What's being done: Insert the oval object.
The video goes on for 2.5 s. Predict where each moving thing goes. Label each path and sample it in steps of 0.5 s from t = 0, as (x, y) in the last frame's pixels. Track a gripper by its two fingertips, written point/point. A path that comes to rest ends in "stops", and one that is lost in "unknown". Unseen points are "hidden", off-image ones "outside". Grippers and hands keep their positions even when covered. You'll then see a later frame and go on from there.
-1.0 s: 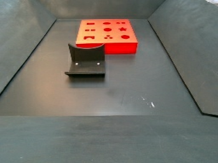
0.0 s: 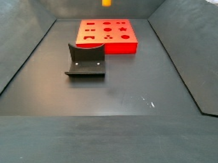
yellow oval peg: (107, 1) (102, 5) (106, 11) (107, 14) (107, 17) (108, 20)
robot gripper: outside outside (101, 6)/(112, 6) (102, 10)/(112, 10) (103, 14)/(113, 14) (103, 18)/(113, 18)

